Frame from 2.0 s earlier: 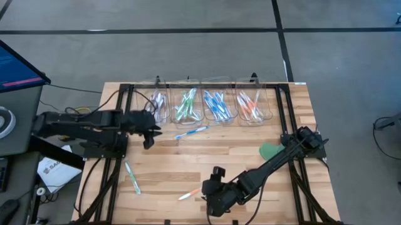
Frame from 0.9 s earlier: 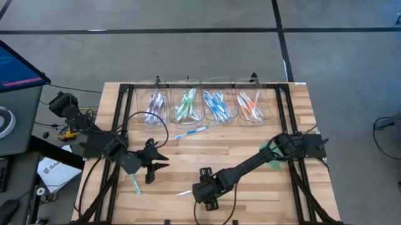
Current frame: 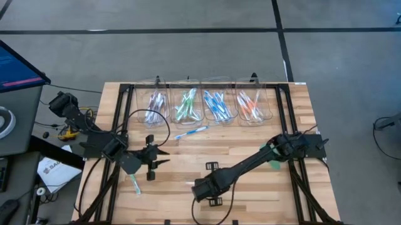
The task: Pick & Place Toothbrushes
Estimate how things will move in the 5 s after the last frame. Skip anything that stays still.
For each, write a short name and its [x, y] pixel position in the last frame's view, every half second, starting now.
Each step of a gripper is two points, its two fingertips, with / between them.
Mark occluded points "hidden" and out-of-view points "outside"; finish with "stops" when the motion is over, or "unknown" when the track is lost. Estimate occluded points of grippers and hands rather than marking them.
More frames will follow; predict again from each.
orange and white toothbrush: [203, 184] [221, 181] [232, 148] [254, 107] [253, 95] [250, 103] [248, 106] stops
robot's left gripper: [170, 155]/[170, 160] [173, 141]/[173, 146] [185, 128]/[186, 133] [188, 124]/[188, 129] [188, 126]/[188, 131] [187, 127]/[187, 133] [187, 133]/[187, 138] [190, 141]/[190, 146] [190, 142]/[190, 147] [190, 143]/[190, 148] [179, 139]/[180, 143]
robot's right gripper: [211, 184]/[211, 184] [228, 180]/[228, 180] [238, 146]/[238, 146] [259, 109]/[259, 109] [256, 102]/[257, 102] [250, 105]/[254, 102] [255, 111]/[259, 106] [258, 137]/[258, 133] [256, 160]/[254, 156] [254, 176]/[252, 172] [248, 181]/[245, 177]

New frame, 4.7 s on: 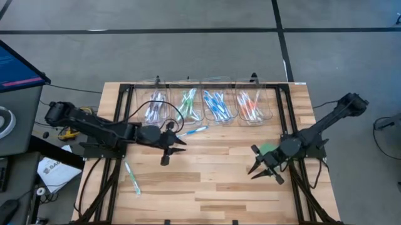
blue and white toothbrush: [192, 132] [192, 132] [192, 132] [192, 132] [194, 133] [195, 134] [197, 138] [199, 142] [202, 142] [203, 139] [206, 143]
robot's left gripper: [186, 145]/[186, 149] [176, 138]/[177, 142] [176, 139]/[177, 143] [176, 135]/[178, 139] [179, 137]/[180, 141] [180, 139]/[181, 142] [180, 142]/[180, 142] [181, 149]/[181, 149] [183, 148]/[183, 148] stops
robot's right gripper: [251, 179]/[248, 175] [245, 179]/[242, 175] [244, 178]/[242, 174] [244, 178]/[242, 174] [244, 178]/[242, 174] [244, 178]/[242, 174] [244, 178]/[242, 174] [244, 178]/[242, 174] [242, 176]/[240, 172] [237, 169]/[233, 159] [233, 155]/[231, 144]

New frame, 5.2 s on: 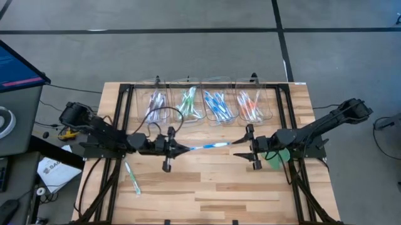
blue and white toothbrush: [209, 146] [217, 149] [219, 146] [221, 148] [221, 148] [220, 148] [219, 149] [219, 150] [230, 144] [233, 108] [222, 98]
robot's left gripper: [190, 149]/[190, 150] [196, 152]/[196, 152] [201, 148]/[201, 149] [200, 151]/[200, 151] [200, 151]/[200, 152] [201, 152]/[201, 152] [201, 152]/[201, 152] [201, 150]/[200, 155] [201, 147]/[200, 158] [194, 142]/[193, 151] [180, 145]/[178, 154]
robot's right gripper: [233, 154]/[231, 144] [235, 154]/[233, 142] [229, 148]/[228, 136] [212, 155]/[211, 144] [212, 151]/[211, 146] [212, 151]/[211, 146] [211, 150]/[211, 148] [211, 152]/[211, 150] [222, 144]/[222, 143] [232, 103]/[232, 102] [223, 103]/[224, 102]

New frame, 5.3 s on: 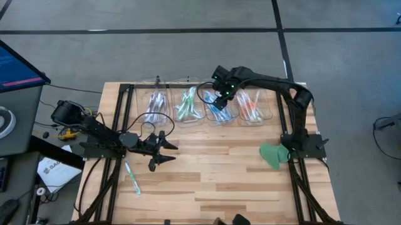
robot's left gripper: [178, 149]/[176, 158] [178, 151]/[175, 160] [180, 151]/[177, 160] [183, 160]/[179, 168] [162, 173]/[157, 179] [150, 170]/[147, 176] [150, 170]/[147, 176] [144, 177]/[140, 182] [135, 185]/[130, 189] [136, 186]/[131, 191] [131, 182]/[126, 187]
robot's right gripper: [219, 105]/[222, 101] [224, 107]/[229, 101] [226, 150]/[227, 139] [240, 167]/[240, 156] [240, 165]/[241, 154] [236, 156]/[238, 146] [234, 154]/[236, 144] [225, 167]/[227, 156] [215, 170]/[217, 160] stops

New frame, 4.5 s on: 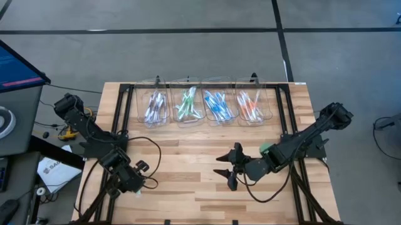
green and white toothbrush: [133, 178] [133, 178] [133, 178] [133, 178] [135, 178] [137, 178] [147, 180] [156, 183] [162, 176] [167, 170] [171, 166]
robot's left gripper: [136, 186]/[131, 191] [131, 182]/[126, 187] [134, 181]/[129, 186] [136, 179]/[132, 184] [139, 177]/[135, 182] [141, 179]/[140, 179] [156, 175]/[156, 175] [162, 183]/[162, 183] [163, 176]/[163, 176] [168, 168]/[168, 168] [173, 166]/[173, 166]
robot's right gripper: [213, 170]/[216, 160] [213, 170]/[216, 160] [213, 169]/[216, 160] [213, 170]/[216, 160] [214, 171]/[216, 162] [212, 182]/[214, 172] [190, 187]/[191, 177] [173, 189]/[174, 177] [169, 182]/[170, 173] [167, 175]/[168, 164] [166, 173]/[168, 159]

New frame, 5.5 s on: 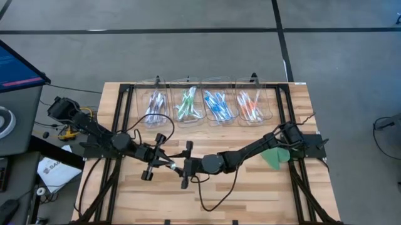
green and white toothbrush: [173, 166] [173, 168] [175, 171] [181, 153] [189, 107] [189, 99] [183, 112] stops
robot's left gripper: [174, 163]/[174, 163] [175, 162]/[175, 162] [177, 158]/[174, 166] [174, 156]/[169, 168] [163, 148]/[160, 159] [163, 148]/[159, 159] [163, 149]/[159, 160] [163, 149]/[159, 160] [164, 145]/[161, 156] stops
robot's right gripper: [165, 165]/[167, 157] [163, 166]/[163, 164] [167, 173]/[167, 171] [185, 159]/[185, 157] [189, 110]/[190, 109] [190, 104]/[190, 103] [185, 107]/[190, 102] [203, 118]/[207, 112] [229, 148]/[229, 148] [243, 150]/[243, 150] [245, 150]/[245, 150]

